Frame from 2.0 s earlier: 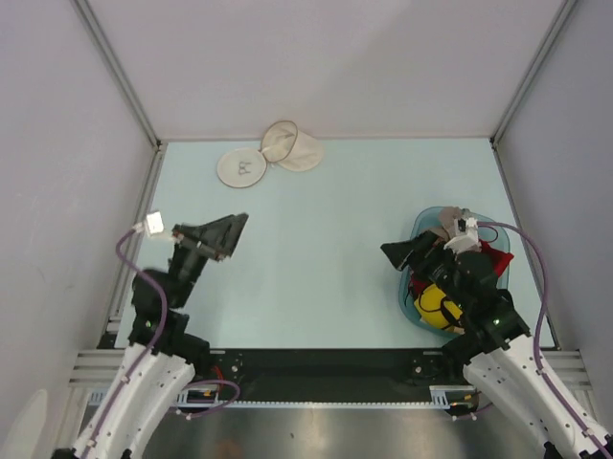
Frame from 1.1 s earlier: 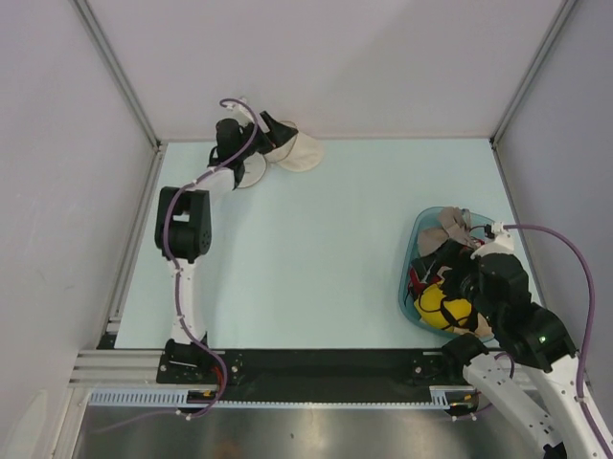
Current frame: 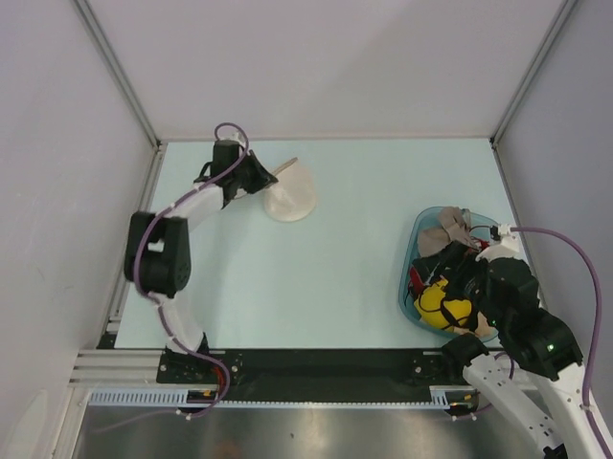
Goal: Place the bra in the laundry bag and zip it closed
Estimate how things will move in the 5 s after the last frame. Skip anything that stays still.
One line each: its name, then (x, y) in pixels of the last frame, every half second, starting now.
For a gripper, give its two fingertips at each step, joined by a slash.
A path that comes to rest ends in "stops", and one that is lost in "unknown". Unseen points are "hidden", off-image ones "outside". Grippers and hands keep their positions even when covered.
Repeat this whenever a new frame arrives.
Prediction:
white mesh laundry bag: (266, 187) (270, 252) (268, 254) (267, 254) (267, 254) (267, 253) (289, 249) (302, 250) (295, 243) (265, 222) (245, 254)
robot's left gripper: (277, 181)/(277, 181) (283, 264)/(284, 264) (246, 251)/(269, 244) (242, 255)/(266, 247) (258, 258)/(262, 257) (243, 212)/(246, 211) (260, 243)/(274, 239) (284, 252)/(304, 247) (295, 243)/(295, 243) (261, 207)/(261, 207) (227, 243)/(227, 243)
robot's right gripper: (414, 260)/(442, 270) (384, 259)/(415, 266) (314, 250)/(347, 245) (278, 229)/(309, 226) (294, 233)/(299, 232) (295, 222)/(295, 222) (306, 220)/(306, 220) (321, 228)/(321, 228) (323, 228)/(323, 228) (301, 216)/(301, 216) (288, 229)/(290, 228)

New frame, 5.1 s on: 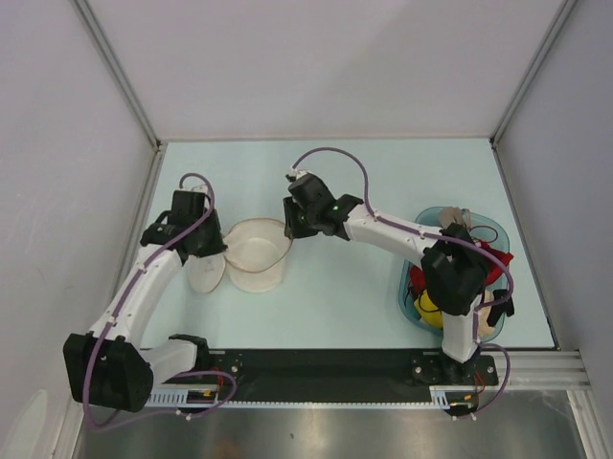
white mesh laundry bag: (243, 258) (229, 268) stops
taupe bra: (447, 235) (447, 235) (446, 245) (445, 247) (449, 242) (469, 211) (429, 194) (323, 248) (319, 276) (324, 283) (323, 283)
robot's left gripper: (223, 248)/(223, 248) (204, 241)/(230, 234) (253, 227)/(278, 230) (261, 234)/(286, 239) (258, 236)/(283, 241) (259, 235)/(284, 240) (260, 234)/(285, 238) (258, 235)/(284, 239) (275, 247)/(298, 251) (292, 259)/(313, 261) (290, 256)/(309, 258)
robot's right gripper: (287, 233)/(293, 231) (316, 203)/(350, 198) (433, 224)/(463, 232) (437, 220)/(464, 227) (456, 221)/(459, 221) (510, 164)/(511, 165) (429, 124)/(430, 125) (317, 250)/(318, 249) (338, 306)/(342, 304) (342, 281)/(360, 282) (334, 275)/(341, 276)

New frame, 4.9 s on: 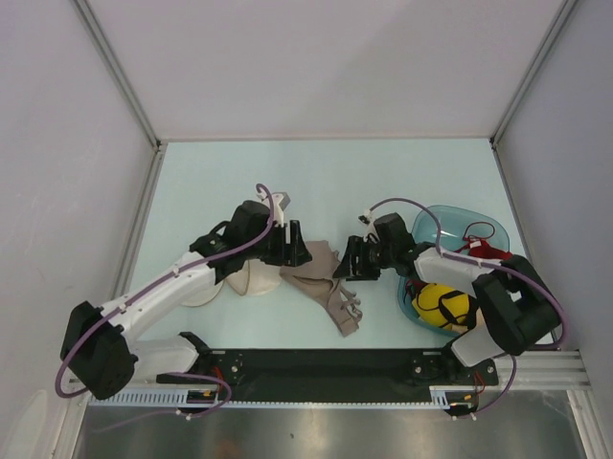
taupe bra: (324, 283) (322, 283) (322, 285) (322, 286) (322, 286) (322, 286) (323, 275) (325, 241) (332, 230) (330, 234) (328, 229)
robot's left gripper: (291, 255)/(311, 257) (288, 257)/(308, 259) (288, 258)/(308, 260) (293, 261)/(313, 263) (297, 268)/(308, 269) (295, 274)/(305, 275) (288, 265)/(308, 267) (296, 252)/(315, 258) (309, 248)/(322, 254) (326, 248)/(326, 248) (323, 237)/(323, 237)
robot's right gripper: (334, 275)/(346, 277) (333, 274)/(333, 274) (327, 286)/(327, 286) (328, 291)/(343, 291) (331, 264)/(350, 266) (319, 262)/(332, 263) (321, 271)/(321, 271) (336, 234)/(336, 234) (346, 221)/(346, 221) (342, 230)/(342, 230) (352, 262)/(370, 261)

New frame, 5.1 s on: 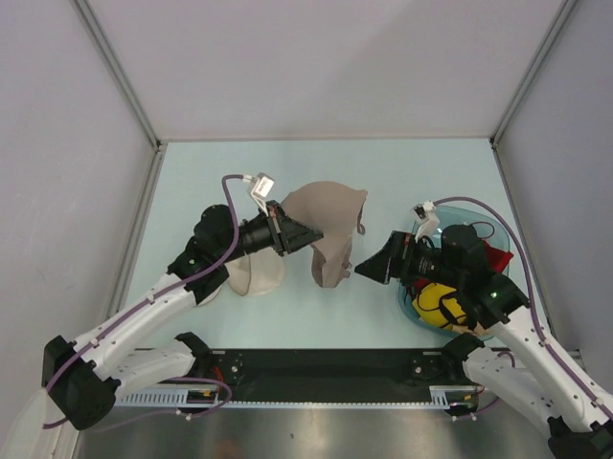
taupe bra: (328, 225) (331, 217) (331, 221) (329, 223) (329, 227) (329, 239) (345, 221) (339, 268) (337, 291) (342, 295) (343, 295)
robot's left gripper: (323, 233)/(323, 233) (329, 227)/(329, 227) (330, 237)/(330, 237) (328, 246)/(328, 246) (329, 252)/(329, 252) (324, 265)/(327, 263) (291, 259)/(303, 259) (265, 254)/(279, 252) (256, 254)/(270, 252) (269, 256)/(286, 254) (319, 252)/(333, 256)
robot's right gripper: (356, 268)/(375, 268) (333, 278)/(343, 279) (320, 254)/(327, 255) (320, 246)/(329, 243) (317, 244)/(326, 238) (326, 244)/(326, 244) (348, 221)/(349, 221) (351, 269)/(352, 268) (340, 309)/(354, 282) (335, 321)/(359, 295) (347, 297)/(377, 296)

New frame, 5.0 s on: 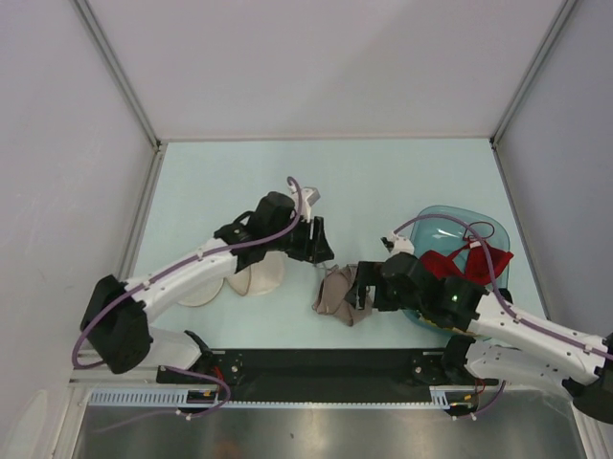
robot's left gripper: (319, 252)/(333, 256) (315, 259)/(336, 261) (303, 264)/(324, 261) (314, 266)/(333, 261) (315, 266)/(333, 262) (313, 267)/(330, 262) (309, 268)/(327, 264) (300, 270)/(318, 267) (308, 276)/(308, 276) (319, 264)/(319, 264) (326, 277)/(326, 277)
robot's right gripper: (347, 297)/(377, 296) (353, 286)/(380, 291) (348, 273)/(370, 275) (349, 274)/(354, 274) (334, 283)/(335, 282) (325, 302)/(336, 297) (333, 296)/(354, 289) (344, 302)/(367, 297) (351, 305)/(373, 307) (351, 309)/(368, 309) (336, 311)/(352, 307)

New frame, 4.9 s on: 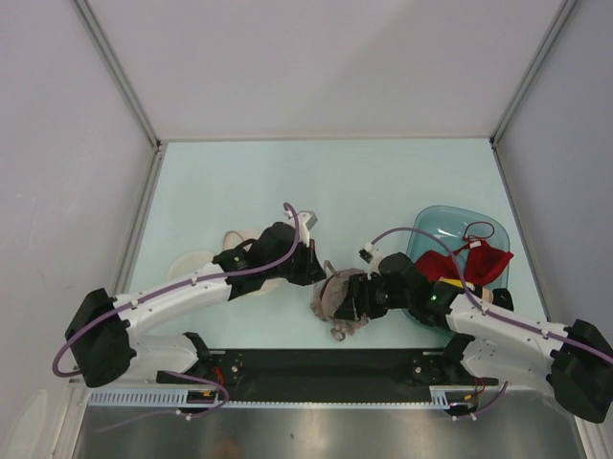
taupe bra: (341, 298) (343, 296) (345, 294) (345, 295) (344, 295) (342, 293) (340, 292) (339, 290) stops
yellow bra with black straps: (444, 304) (444, 304) (444, 304) (444, 304) (444, 304) (448, 302) (453, 299) stops
robot's left gripper: (325, 275)/(325, 275) (330, 281)/(330, 281) (342, 289)/(342, 289) (353, 279)/(360, 281) (354, 279)/(357, 280) (342, 279)/(344, 279) (340, 279)/(341, 279) (334, 279)/(335, 280) stops
robot's right gripper: (335, 315)/(351, 311) (340, 303)/(348, 301) (346, 286)/(353, 285) (352, 292)/(370, 292) (362, 306)/(384, 309) (349, 321)/(373, 326) (340, 300)/(360, 316) (344, 305)/(365, 324) (341, 298)/(361, 318) (334, 288)/(352, 306) (334, 287)/(347, 298)

